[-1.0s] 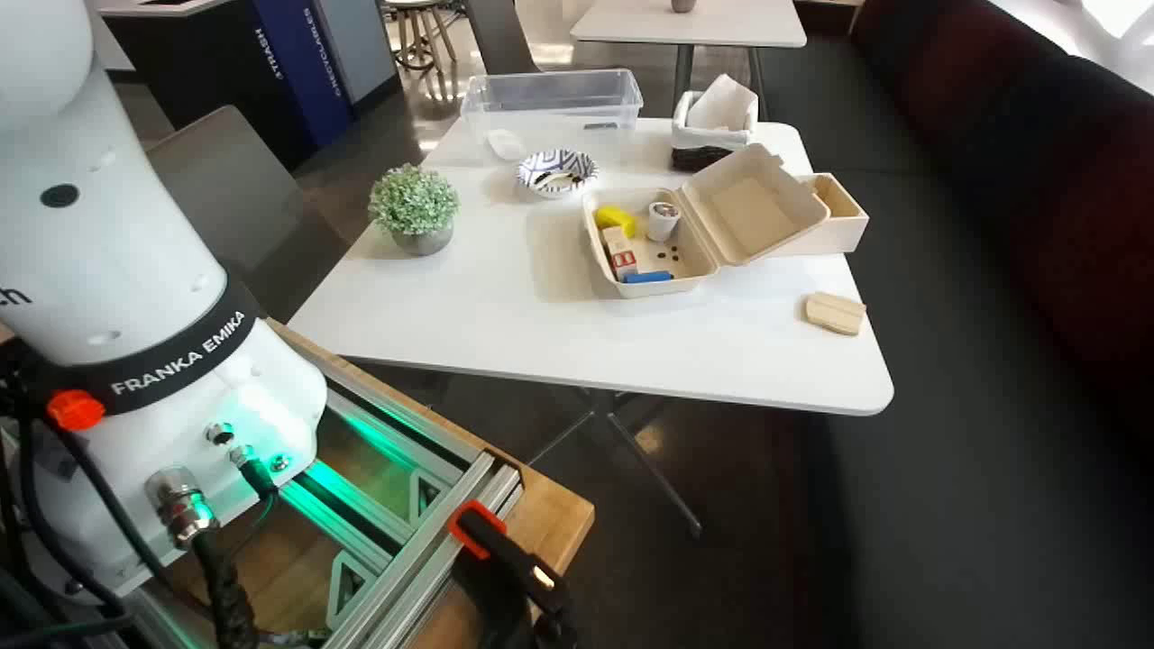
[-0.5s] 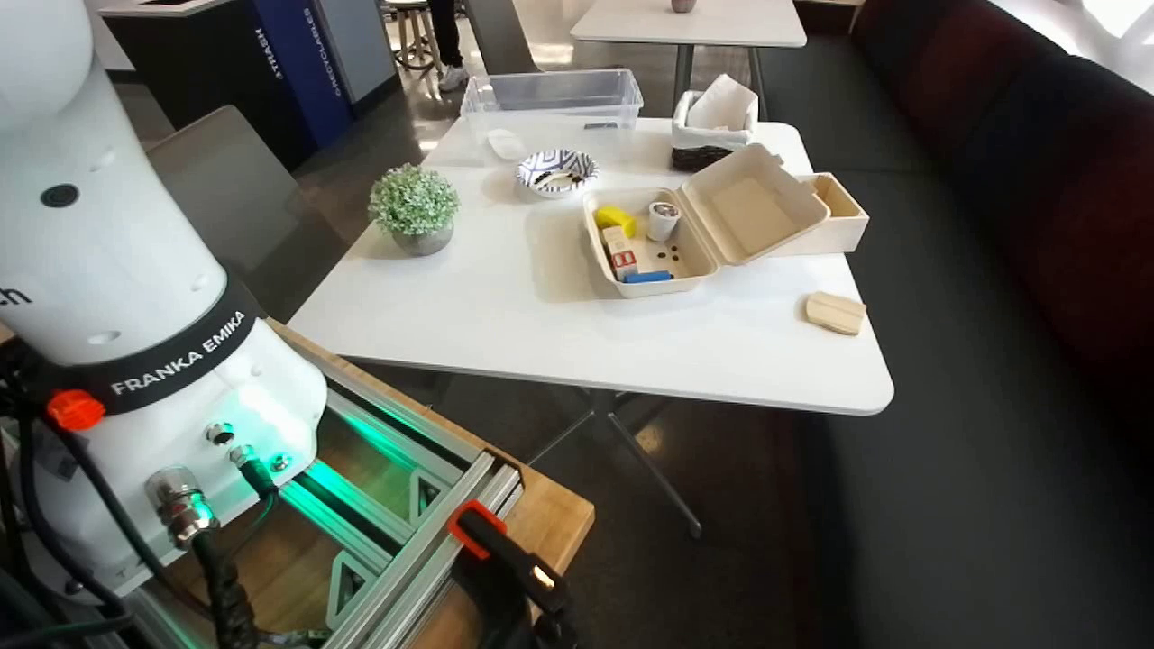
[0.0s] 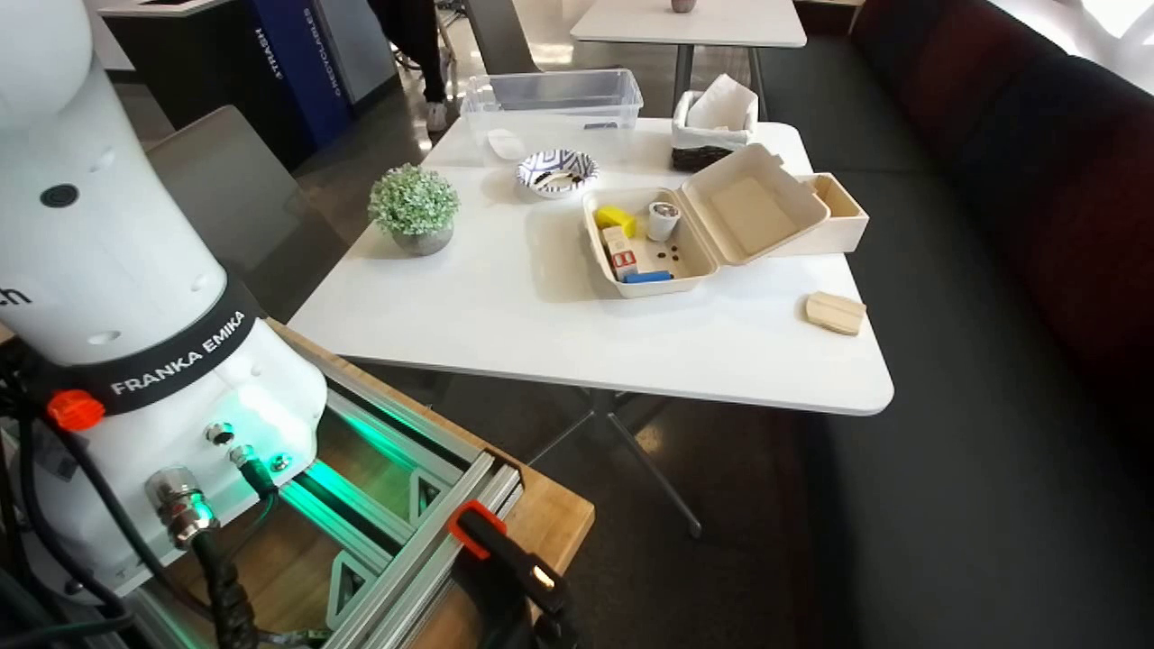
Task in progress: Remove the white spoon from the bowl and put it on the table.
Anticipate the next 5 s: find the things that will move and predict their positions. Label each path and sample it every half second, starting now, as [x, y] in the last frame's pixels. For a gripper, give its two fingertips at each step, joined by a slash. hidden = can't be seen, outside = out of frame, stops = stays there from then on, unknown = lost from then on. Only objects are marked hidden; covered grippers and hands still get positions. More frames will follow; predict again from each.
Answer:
gripper: outside outside outside [528, 17]/[475, 22] [543, 58]/[492, 60] [548, 83]/[498, 83] [563, 128]/[516, 124] [570, 151]/[525, 147] [571, 166]/[535, 162] [568, 179]/[540, 176] [561, 180]/[545, 178]

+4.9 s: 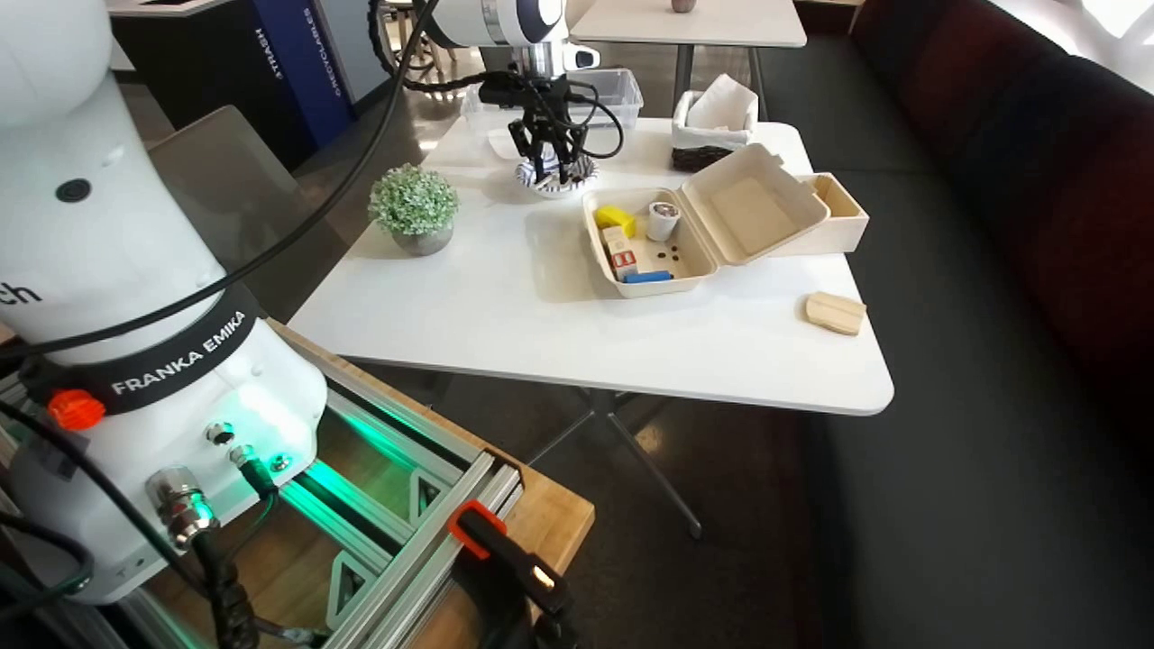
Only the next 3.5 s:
white plastic spoon: [550, 178] [550, 155] [549, 136] [542, 144] [531, 178] [518, 217] [523, 229] [530, 239]
gripper: [564, 181]/[542, 179] [558, 164]/[551, 164] [559, 130]/[552, 129] [559, 135]/[552, 133] [527, 190]/[520, 188] [528, 216]/[520, 214] [533, 223]/[525, 221] [551, 214]/[522, 206]

